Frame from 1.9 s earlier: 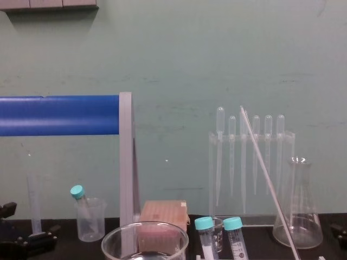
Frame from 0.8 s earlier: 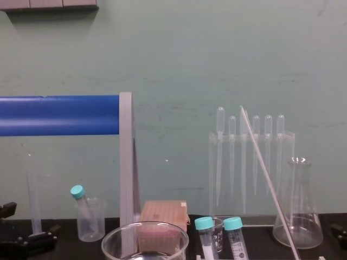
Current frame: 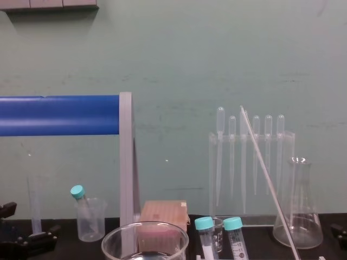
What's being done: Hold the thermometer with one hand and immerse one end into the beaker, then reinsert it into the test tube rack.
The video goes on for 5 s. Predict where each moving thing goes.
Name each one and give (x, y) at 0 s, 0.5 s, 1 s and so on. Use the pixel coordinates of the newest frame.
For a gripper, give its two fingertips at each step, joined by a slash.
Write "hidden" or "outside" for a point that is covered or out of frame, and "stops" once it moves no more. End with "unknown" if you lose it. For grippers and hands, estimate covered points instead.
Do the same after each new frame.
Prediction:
right gripper: (332, 228)/(346, 211) (340, 170)/(346, 160) (299, 104)/(332, 101) (269, 97)/(311, 96) (246, 129)/(286, 127) (227, 157)/(266, 154) (230, 158)/(269, 156) (231, 159)/(269, 157) (234, 158)/(266, 156) (240, 158)/(261, 156) (248, 158)/(256, 156)

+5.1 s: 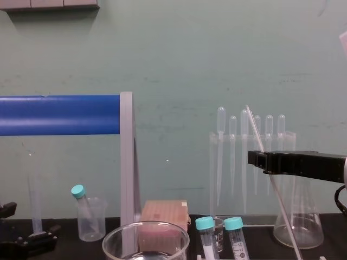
glass thermometer: (283, 209) (282, 174) (280, 126) (251, 67) (205, 64) (172, 98) (139, 131) (133, 146) (134, 155) (134, 165) (134, 167)
right gripper: (250, 158)/(255, 157) (252, 119)/(257, 119) (256, 69)/(261, 70) (240, 3)/(246, 5) (197, 6)/(203, 7) (157, 39)/(163, 40) (117, 71)/(123, 73) (109, 87)/(115, 88) (110, 98)/(116, 99) (110, 110)/(116, 109) (110, 112)/(116, 112)

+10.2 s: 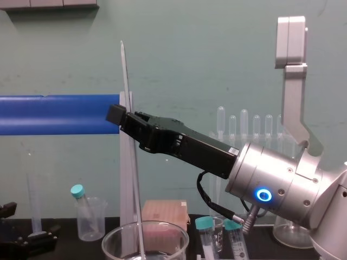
glass thermometer: (134, 167) (134, 166) (164, 107) (193, 49) (289, 71) (317, 113) (308, 145) (299, 169) (297, 188) (296, 195) (294, 196)
right gripper: (110, 112)/(116, 112) (111, 112)/(117, 111) (147, 56)/(153, 56) (184, 0)/(190, 0) (277, 14)/(282, 15) (297, 50)/(303, 51) (285, 85)/(290, 85) (275, 110)/(281, 110) (271, 132)/(277, 131) (269, 139)/(275, 138) (268, 139)/(276, 137)

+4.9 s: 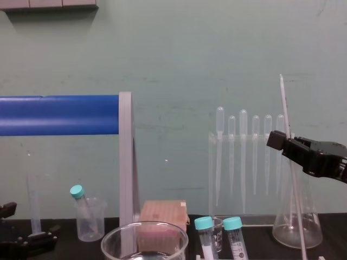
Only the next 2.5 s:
glass thermometer: (296, 195) (286, 198) (276, 209) stops
right gripper: (269, 139)/(275, 138) (262, 138)/(276, 135) (257, 139)/(279, 135) (255, 139)/(282, 135) (336, 140)/(346, 135) outside

